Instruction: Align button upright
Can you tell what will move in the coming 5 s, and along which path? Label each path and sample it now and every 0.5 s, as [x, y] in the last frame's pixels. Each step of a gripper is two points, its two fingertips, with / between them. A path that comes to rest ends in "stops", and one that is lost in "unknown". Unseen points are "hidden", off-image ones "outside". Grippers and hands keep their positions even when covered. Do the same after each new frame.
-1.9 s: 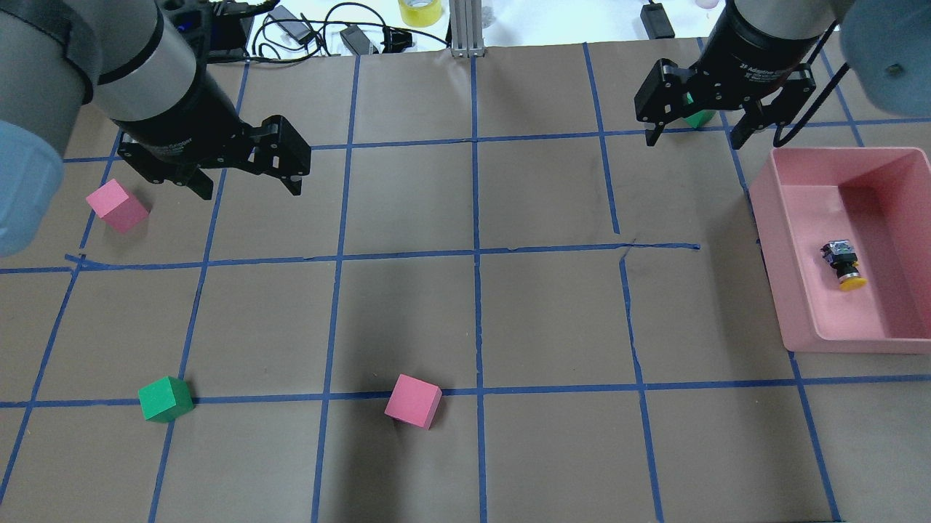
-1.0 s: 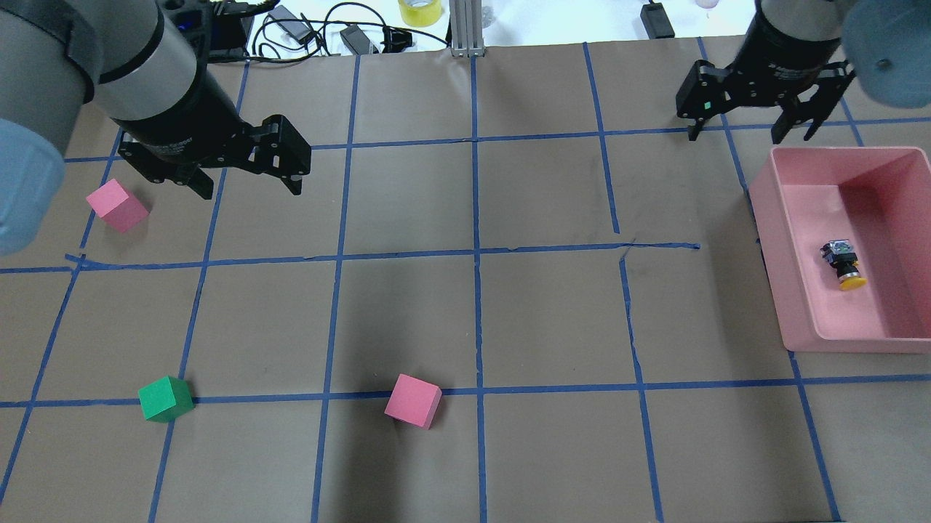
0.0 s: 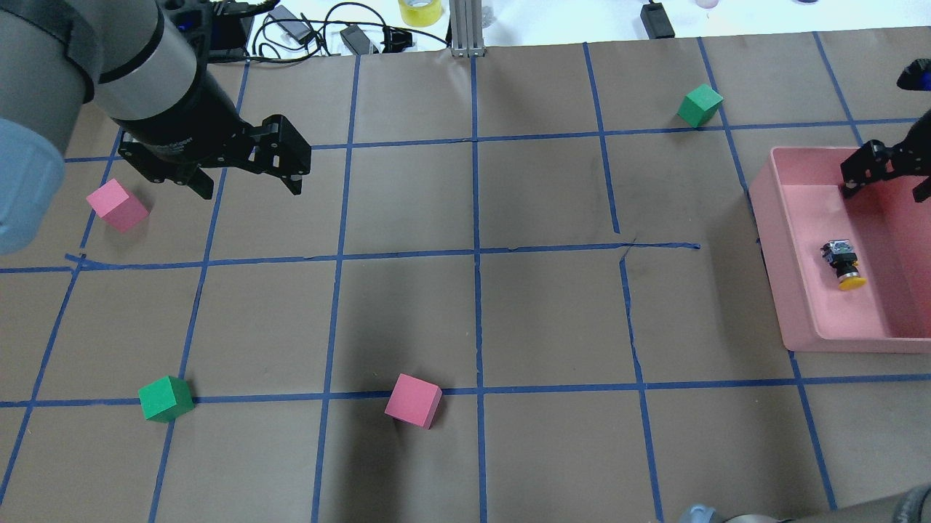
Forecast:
black push button with yellow cap: [844, 264] [844, 264] [844, 264] [844, 264] [844, 264] [844, 264] [841, 266] [846, 260] [845, 224] [767, 184] [586, 202]
robot's right gripper: [850, 199]/[915, 202] [842, 230]/[901, 231] [839, 233]/[896, 234] [834, 235]/[890, 236] [822, 248]/[876, 249] [814, 258]/[866, 259] [819, 264]/[857, 264] [834, 260]/[857, 260] [846, 223]/[871, 222] [757, 176]/[782, 171] [558, 196]/[580, 187]

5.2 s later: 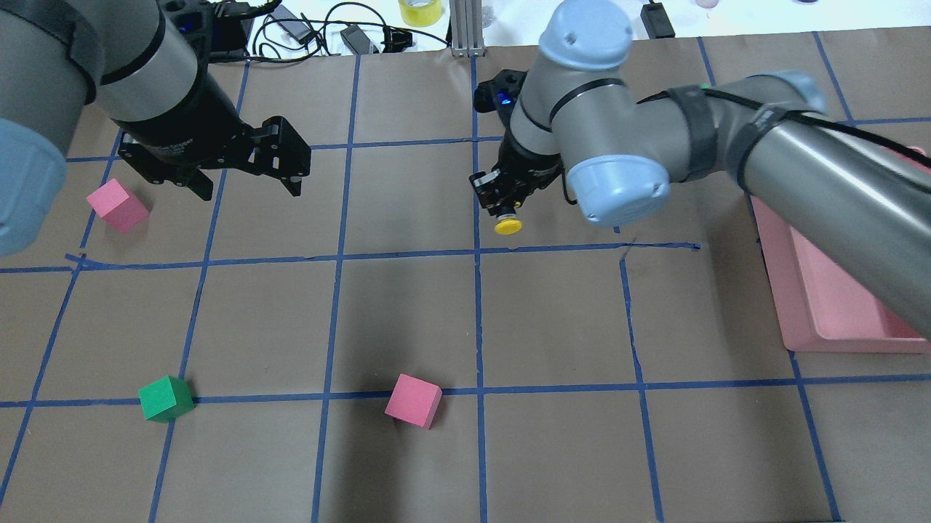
black push button with yellow cap: [506, 211] [435, 251] [434, 275] stops
robot's left gripper: [214, 195]/[295, 190] [214, 196]/[296, 190] [214, 195]/[296, 190] [214, 195]/[296, 190] [213, 194]/[295, 188] [205, 170]/[289, 164] [244, 180]/[319, 171] [313, 214]/[379, 204] [358, 257]/[416, 245] [383, 280]/[433, 269] [402, 294]/[446, 285]
robot's right gripper: [491, 211]/[513, 203] [423, 251]/[445, 246] [426, 273]/[448, 270] [415, 267]/[454, 261] [458, 216]/[516, 212] [574, 186]/[639, 179] [610, 151]/[687, 143] [633, 125]/[716, 116] [641, 138]/[724, 127] [640, 146]/[721, 135] [640, 147]/[721, 136]

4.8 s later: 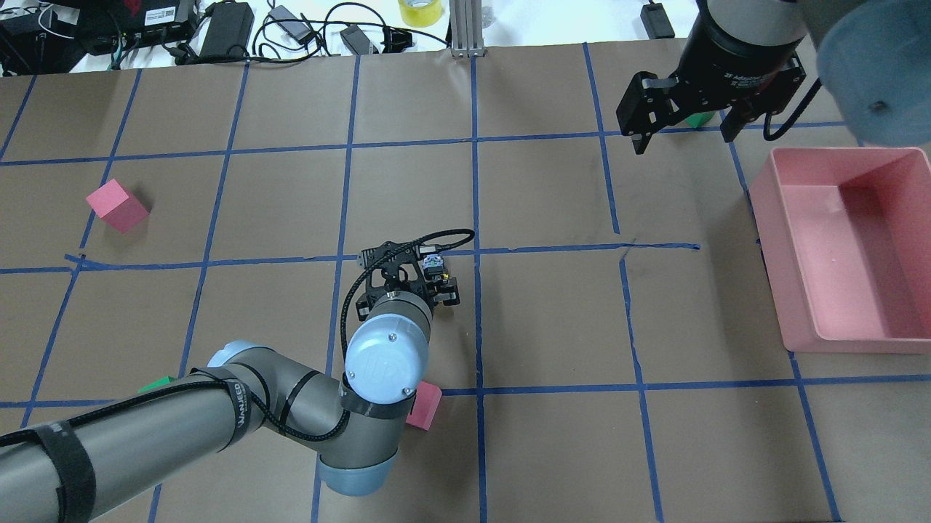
black push button with yellow cap: [435, 279] [435, 279] [435, 279] hidden hidden hidden [459, 246] [476, 252] [477, 243] stops
robot's left gripper: [394, 291]/[439, 283] [411, 297]/[453, 289] [415, 289]/[455, 282] [419, 291]/[452, 285] [426, 274]/[449, 270] [423, 247]/[445, 240] [453, 261]/[472, 246] [478, 267]/[489, 246] [477, 253]/[487, 232] [477, 252]/[487, 231] [448, 238]/[471, 194]

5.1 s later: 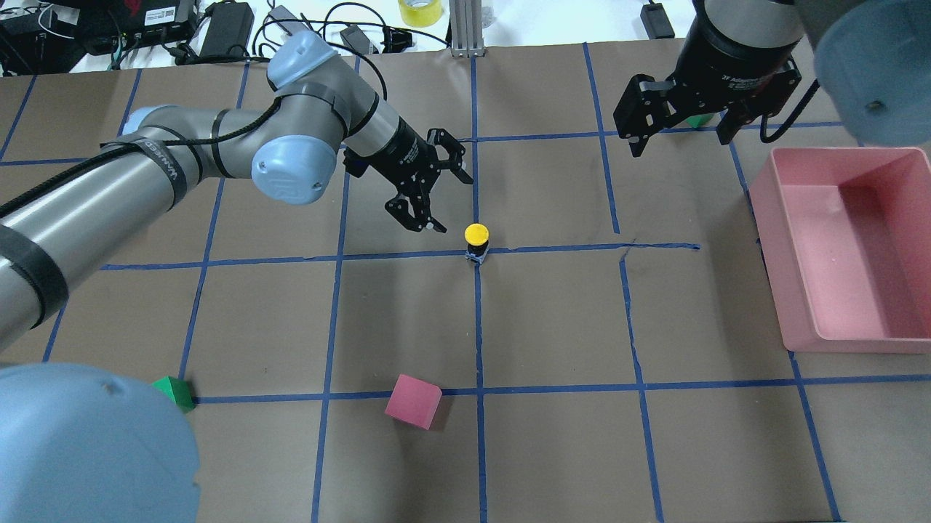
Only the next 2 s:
robot's left gripper: [444, 230]/[467, 185] [392, 199]/[434, 157] [284, 177]/[356, 172] [263, 172]/[338, 177] [256, 171]/[332, 176]

